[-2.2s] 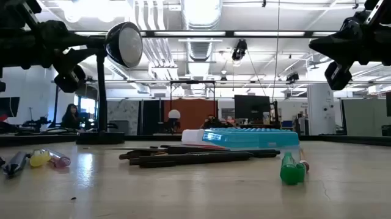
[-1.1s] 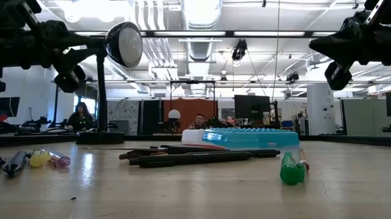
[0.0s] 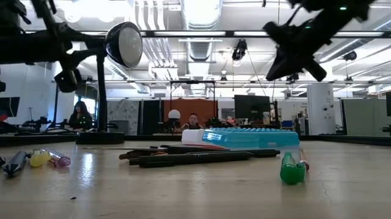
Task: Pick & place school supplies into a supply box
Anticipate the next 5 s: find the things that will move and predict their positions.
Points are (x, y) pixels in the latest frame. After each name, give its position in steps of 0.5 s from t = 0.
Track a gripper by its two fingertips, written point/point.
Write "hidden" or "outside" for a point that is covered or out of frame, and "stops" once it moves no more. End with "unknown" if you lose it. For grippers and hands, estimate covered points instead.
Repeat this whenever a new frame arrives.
blue and clear plastic supply box: (241, 138) (241, 138) (241, 138) (241, 138) (241, 138) (242, 137) (246, 131) (244, 104) (248, 110) (239, 137) (239, 137)
robot's left gripper: (106, 56)/(105, 49) (109, 64)/(109, 57) (108, 107)/(112, 103) (134, 110)/(137, 108) (173, 124)/(175, 124) (193, 140)/(195, 140) (191, 142)/(193, 143) (194, 141)/(196, 141) (195, 130)/(197, 130) (187, 120)/(189, 120) (182, 123)/(184, 123)
robot's right gripper: (267, 81)/(267, 81) (265, 88)/(265, 88) (267, 113)/(271, 114) (262, 130)/(266, 132) (259, 142)/(262, 143) (258, 142)/(261, 143) (251, 124)/(253, 126) (229, 76)/(231, 79) (219, 70)/(220, 74) (244, 99)/(247, 102) (310, 98)/(311, 101)

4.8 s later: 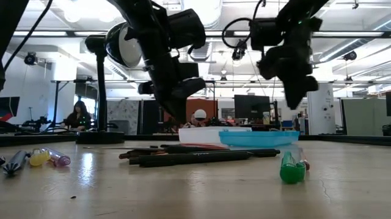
orange pencil: (304, 161) (304, 161) (304, 161) (304, 161) (304, 161) (286, 159) (257, 157) stops
green highlighter: (292, 169) (292, 169) (292, 169) (292, 169) (292, 169) (254, 164) (190, 155) (178, 153) stops
black pen: (192, 159) (192, 159) (192, 159) (192, 159) (192, 159) (202, 157) (218, 153) (221, 152) stops
dark pen with brown grip: (158, 154) (158, 154) (158, 154) (158, 154) (158, 154) (154, 153) (148, 152) (145, 151) stops
robot's left gripper: (181, 121)/(184, 122) (186, 120)/(188, 121) (186, 123)/(189, 123) (199, 106)/(203, 104) (165, 103)/(170, 101) (94, 86)/(99, 84) (66, 83)/(70, 81) (79, 92)/(83, 91) (138, 91)/(139, 90) (192, 90)/(194, 88) (194, 94)/(194, 94)
robot's right gripper: (292, 107)/(294, 108) (351, 99)/(339, 100) (340, 133)/(324, 131) (354, 112)/(343, 112) (368, 140)/(362, 141) (342, 171)/(340, 171) (188, 150)/(188, 150) (214, 87)/(214, 88) (351, 114)/(352, 114) (333, 142)/(334, 143) (332, 152)/(334, 153)

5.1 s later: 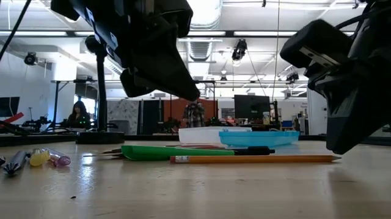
robot's left gripper: (195, 94)/(195, 94) (201, 94)/(201, 94) (205, 110)/(205, 110) (208, 109)/(208, 109) (196, 125)/(196, 125) (198, 124)/(198, 124) (197, 125)/(197, 125) stops
robot's right gripper: (334, 150)/(335, 151) (337, 153)/(338, 154) (341, 152)/(342, 153) (334, 153)/(335, 154) (336, 158)/(337, 159) (325, 145)/(326, 146) (328, 154)/(329, 155) (326, 151)/(328, 152) (332, 146)/(333, 147) (337, 146)/(339, 147) (329, 147)/(330, 148)

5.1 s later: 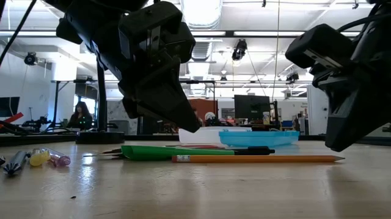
orange pencil: (258, 159) (258, 159) (259, 155) (260, 149) (261, 142) (263, 159) (263, 160) (264, 156) (265, 150) (266, 144) (266, 143)
robot's left gripper: (196, 127)/(196, 127) (191, 133)/(191, 133) (190, 135)/(190, 135) (204, 117)/(204, 117) (204, 117)/(204, 117) (203, 115)/(203, 113) (199, 118)/(197, 118) (197, 120)/(194, 122) (196, 120)/(194, 122) (196, 121)/(194, 121) (205, 109)/(204, 108)
robot's right gripper: (331, 148)/(333, 149) (330, 148)/(331, 148) (330, 148)/(331, 149) (327, 148)/(328, 149) (331, 153)/(332, 154) (335, 158)/(336, 159) (331, 140)/(333, 141) (340, 155)/(342, 156) (338, 151)/(339, 152) (342, 156)/(344, 157) (344, 159)/(346, 160)

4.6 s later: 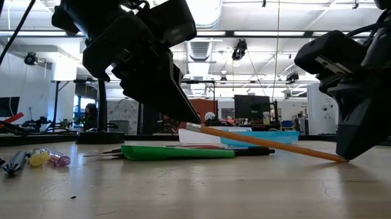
orange pencil: (266, 143) (266, 143) (266, 143) (266, 143) (266, 143) (266, 143) (265, 142) (256, 132) (218, 109) (209, 109) (215, 121)
robot's left gripper: (196, 121)/(195, 121) (212, 99)/(211, 99) (192, 107)/(189, 107) (192, 120)/(190, 119) (189, 126)/(188, 125) (198, 132)/(199, 131) (198, 132)/(198, 132) (203, 120)/(203, 120) (199, 84)/(200, 83) (190, 107)/(190, 107) (193, 123)/(194, 123)
robot's right gripper: (343, 157)/(344, 158) (344, 159)/(346, 160) (344, 159)/(346, 160) (344, 159)/(346, 160) (345, 160)/(346, 160) (345, 160)/(346, 161) (345, 160)/(346, 161) (317, 110)/(318, 111) (312, 55)/(312, 56) (317, 57)/(317, 58) (317, 70)/(318, 70)

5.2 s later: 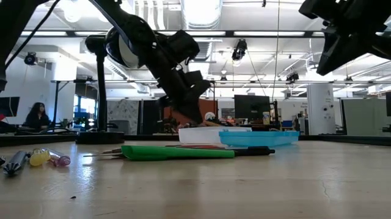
orange pencil: (216, 125) (217, 137) stops
red and black scissors: (158, 151) (158, 151) (158, 151) (158, 151) (158, 151) (156, 151) (154, 151) (151, 151) (145, 150) (146, 142) (174, 114)
dark pen with brown grip: (145, 151) (145, 151) (145, 151) (145, 151) (145, 151) (145, 152) (145, 152) (141, 151) (131, 149) stops
robot's left gripper: (199, 122)/(200, 121) (196, 119)/(200, 118) (192, 109)/(194, 106) (198, 132)/(201, 131) (212, 140)/(215, 141) (201, 158)/(204, 160) (196, 125)/(201, 126) (185, 145)/(189, 146) (180, 151)/(184, 153) (186, 148)/(186, 148) (202, 107)/(202, 107)
robot's right gripper: (319, 74)/(320, 75) (321, 77)/(322, 78) (328, 86)/(329, 87) (334, 94)/(334, 94) (334, 94)/(335, 94) (335, 95)/(335, 95) (336, 97)/(337, 97) (336, 97)/(337, 97) (341, 104)/(341, 104) (336, 103)/(337, 103) (334, 103)/(334, 103)

